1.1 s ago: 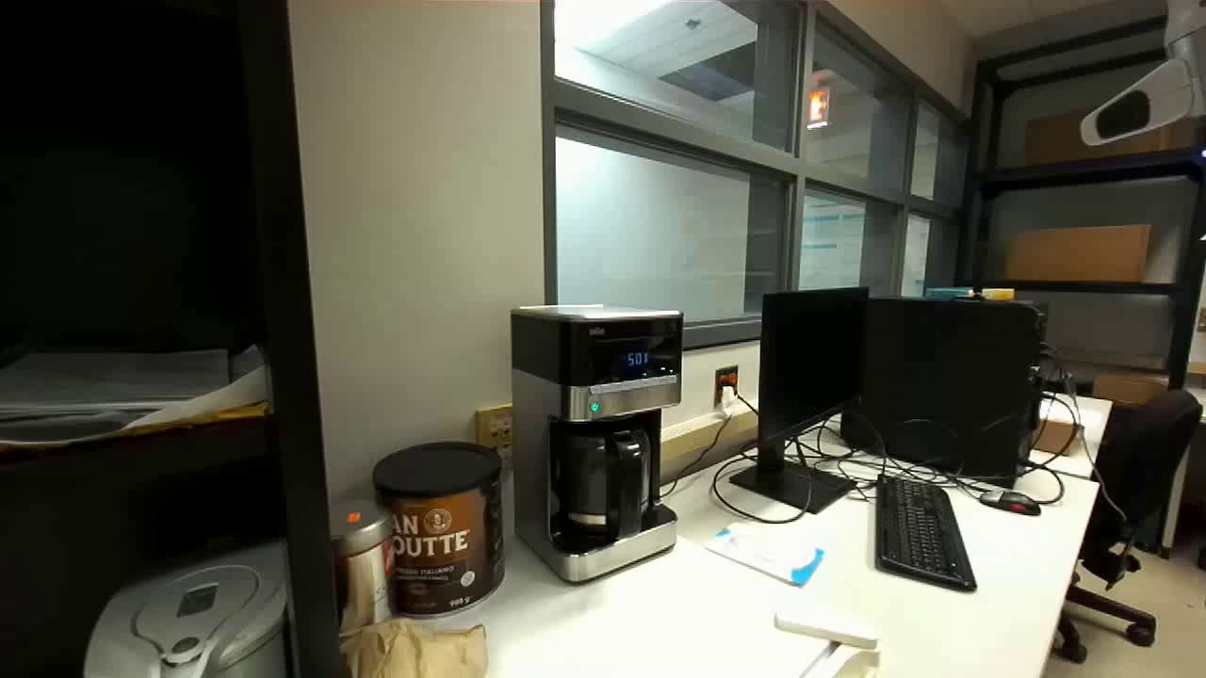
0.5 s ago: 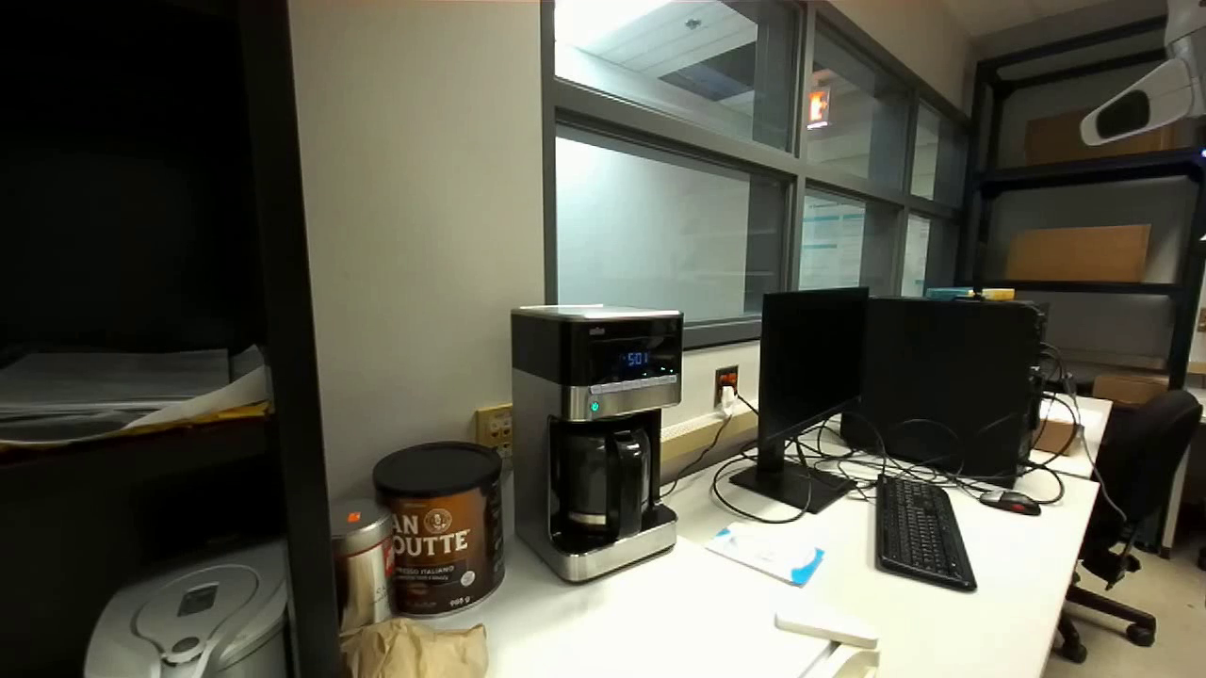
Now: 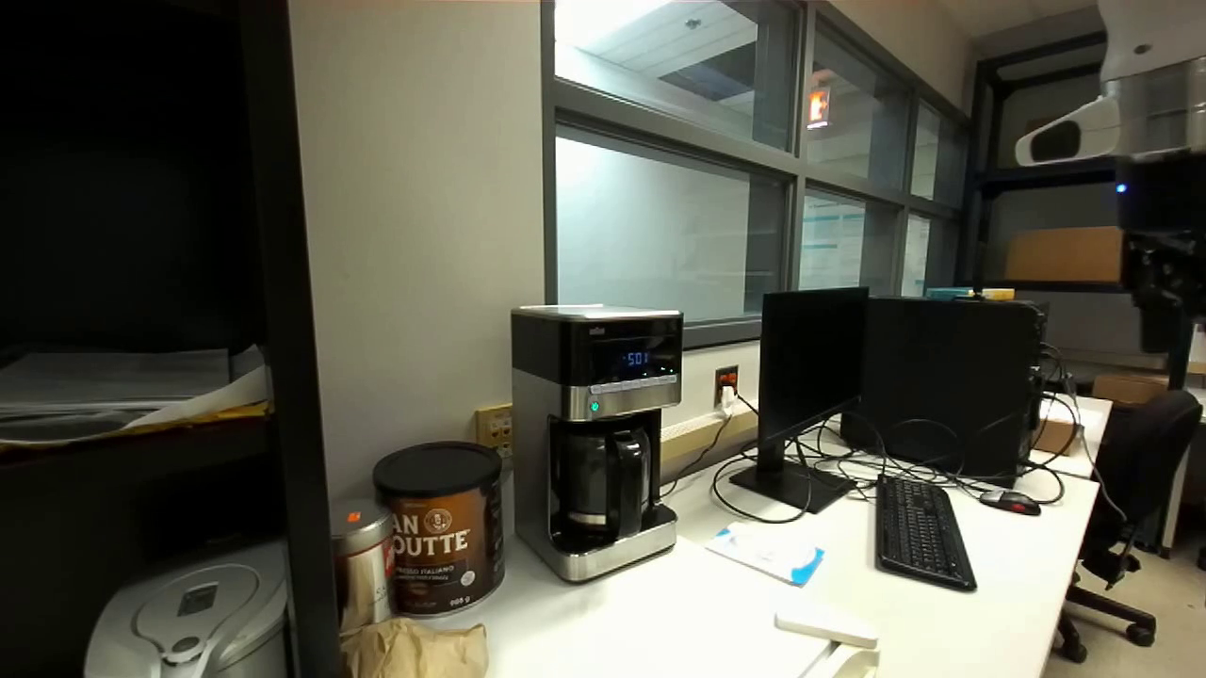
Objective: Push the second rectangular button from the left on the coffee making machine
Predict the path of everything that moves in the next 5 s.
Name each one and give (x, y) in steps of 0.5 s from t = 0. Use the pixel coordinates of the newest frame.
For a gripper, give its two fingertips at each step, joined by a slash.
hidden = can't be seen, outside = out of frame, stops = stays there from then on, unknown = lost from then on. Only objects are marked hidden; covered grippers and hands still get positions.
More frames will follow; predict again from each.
gripper: (1160, 350)/outside (943, 343)/(986, 397) (834, 345)/(866, 386) (772, 364)/(781, 376) (730, 374)/(730, 375) (709, 369)/(709, 370) (694, 375)/(694, 376) (679, 374)/(679, 375) (668, 378)/(669, 379) (659, 379)/(659, 379) (658, 380)/(658, 381)

